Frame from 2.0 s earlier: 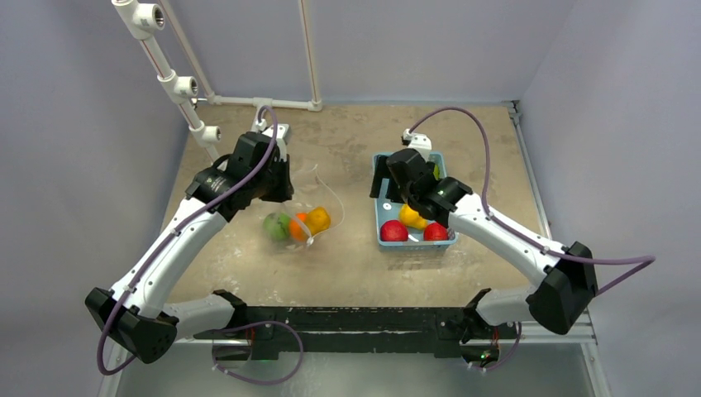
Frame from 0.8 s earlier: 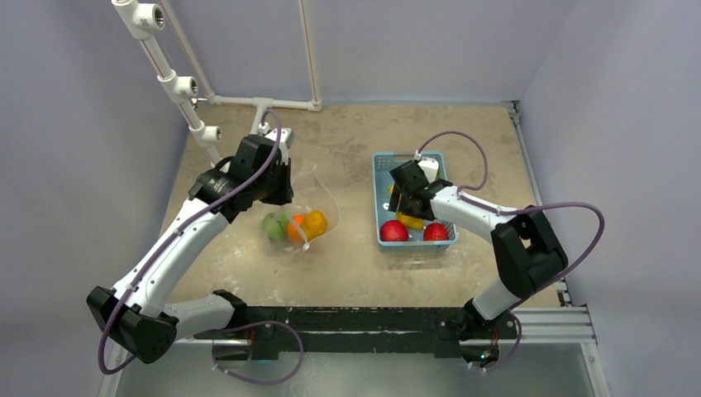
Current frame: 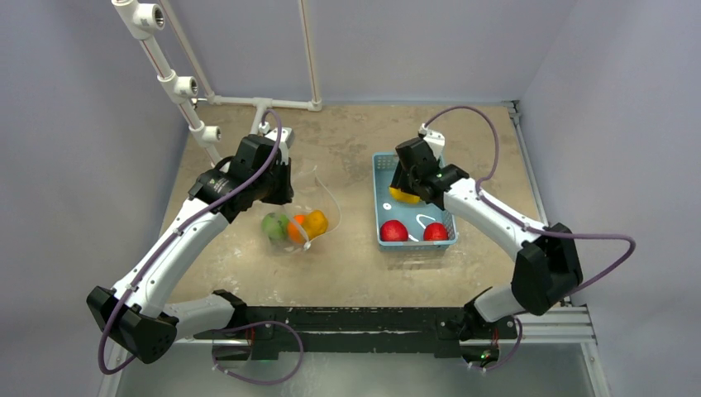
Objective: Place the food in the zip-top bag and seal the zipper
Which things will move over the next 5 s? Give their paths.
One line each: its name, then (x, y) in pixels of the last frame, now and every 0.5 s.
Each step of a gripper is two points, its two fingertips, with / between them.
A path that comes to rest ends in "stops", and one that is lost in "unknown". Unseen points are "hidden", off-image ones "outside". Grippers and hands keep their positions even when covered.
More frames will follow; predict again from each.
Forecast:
clear zip-top bag: (301, 215) (301, 215) (301, 215) (301, 215) (301, 215) (299, 216) (299, 217) (299, 217) (299, 217) (302, 213) (312, 203)
yellow pear: (406, 192) (384, 159) (348, 176) (312, 194) (304, 199) (290, 203) (291, 203) (294, 203) (295, 203) (299, 201) (312, 196)
small green melon: (275, 226) (275, 226) (275, 226) (275, 226) (274, 226) (273, 226) (273, 226) (274, 226) (274, 226) (282, 225) (304, 221)
bright orange: (299, 228) (299, 228) (299, 228) (299, 228) (299, 228) (298, 228) (298, 230) (298, 231) (298, 231) (305, 228) (325, 221)
robot's right gripper: (398, 180)/(413, 185) (378, 153)/(394, 154) (329, 170)/(342, 162) (304, 193)/(317, 184) (302, 194)/(317, 188) (297, 188)/(324, 179) (311, 170)/(339, 164) (331, 203)/(354, 201) (330, 218)/(346, 217) (334, 219)/(334, 219) (326, 188)/(326, 188)

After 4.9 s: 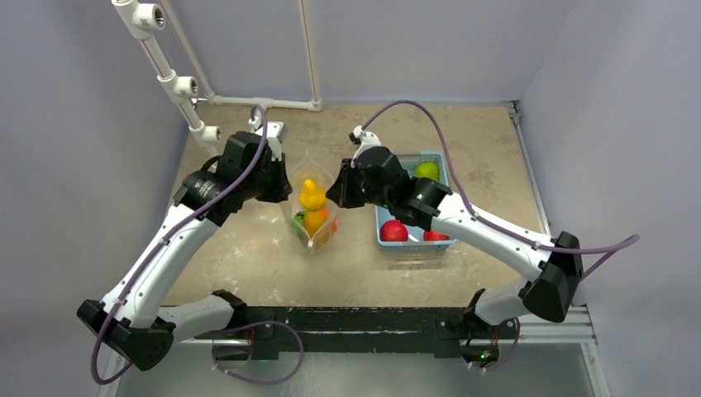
clear zip-top bag: (311, 203) (314, 205) (310, 200) (314, 214) (317, 200) (310, 214) (306, 224) stops
yellow pear: (312, 196) (313, 194) (299, 178) (311, 194) (311, 183) (305, 200) (301, 212) stops
small green melon: (303, 222) (306, 218) (293, 208) (304, 217) (308, 210) (295, 226) (287, 237) stops
bright orange: (324, 220) (327, 222) (318, 211) (326, 221) (330, 215) (320, 231) (314, 241) stops
golden-yellow round fruit: (314, 223) (311, 230) (300, 227) (312, 238) (313, 231) (301, 246) (294, 255) stops
robot's left gripper: (291, 189)/(291, 189) (295, 200)/(295, 200) (297, 180)/(297, 180) (300, 202)/(300, 202) (294, 186)/(294, 186) (297, 200)/(297, 200) stops
robot's right gripper: (327, 194)/(327, 194) (331, 198)/(331, 198) (330, 181)/(330, 181) (336, 203)/(336, 203) (336, 181)/(336, 181) (341, 211)/(342, 211) (337, 201)/(355, 200) (368, 198)/(390, 202) (387, 217)/(411, 223) (385, 224)/(411, 230) (384, 232)/(409, 237)

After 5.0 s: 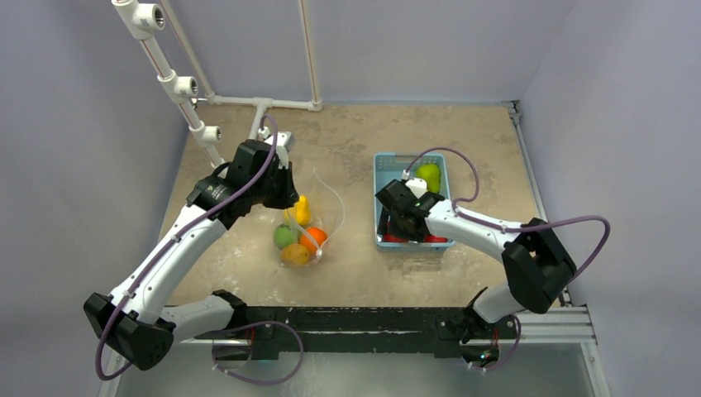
red apple: (395, 231) (391, 218) (364, 188) (334, 180) (316, 196) (312, 214) (305, 215) stops
robot's right gripper: (385, 232)/(408, 237) (381, 214)/(403, 219) (367, 177)/(390, 181) (323, 179)/(346, 174) (305, 203)/(327, 195) (300, 207)/(329, 197) (305, 196)/(337, 188) (340, 175)/(373, 176) (381, 163)/(413, 169) (404, 164)/(435, 170) (407, 168)/(436, 171)

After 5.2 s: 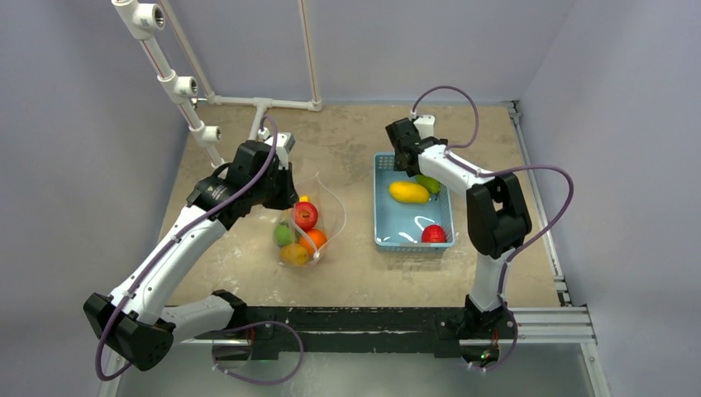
green pear: (428, 181) (428, 181) (425, 180) (424, 173) (406, 154) (349, 157) (316, 181) (316, 210) (319, 231) (319, 238) (319, 239)
robot's right gripper: (411, 165)/(439, 169) (411, 167)/(439, 169) (415, 169)/(434, 171) (418, 159)/(436, 162) (399, 138)/(420, 141) (337, 145)/(358, 141) (307, 181)/(324, 171) (307, 206)/(324, 197) (303, 207)/(328, 197) (314, 191)/(342, 183) (347, 192)/(377, 192)

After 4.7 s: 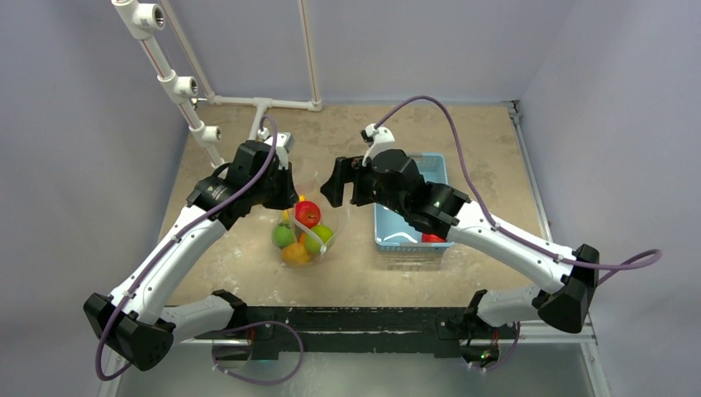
blue plastic basket: (413, 202) (413, 202) (413, 202) (413, 202) (404, 191) (391, 176) (386, 172) stops
red strawberry-like fruit: (434, 235) (434, 235) (434, 235) (434, 235) (424, 223) (410, 206) (405, 200) stops
yellow mango: hidden hidden (409, 192) (409, 192) (401, 180) (388, 166) hidden (382, 162) stops
robot's right gripper: (323, 188)/(352, 182) (361, 195)/(391, 199) (373, 215)/(393, 218) (374, 221)/(380, 221) (368, 206)/(368, 206) (354, 186)/(354, 186) (347, 171)/(358, 171) (373, 163)/(390, 165) (390, 180)/(414, 183) (388, 190)/(415, 192) (386, 198)/(414, 199)

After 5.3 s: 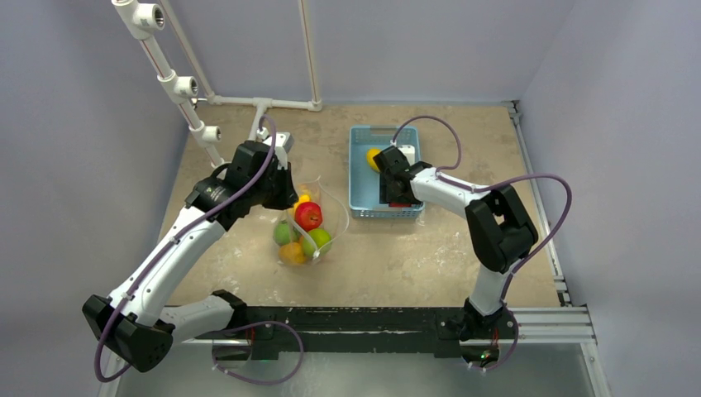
red strawberry-like fruit: (400, 200) (394, 194) (374, 169) (338, 178) (327, 190) (316, 208) (310, 213) stops
robot's right gripper: (389, 199)/(410, 200) (386, 186)/(404, 187) (369, 155)/(388, 155) (326, 172)/(345, 166) (306, 193)/(323, 181) (302, 213)/(318, 202) (291, 216)/(314, 201) (295, 205)/(322, 192) (332, 172)/(360, 166) (364, 155)/(395, 153) (370, 153)/(399, 151)

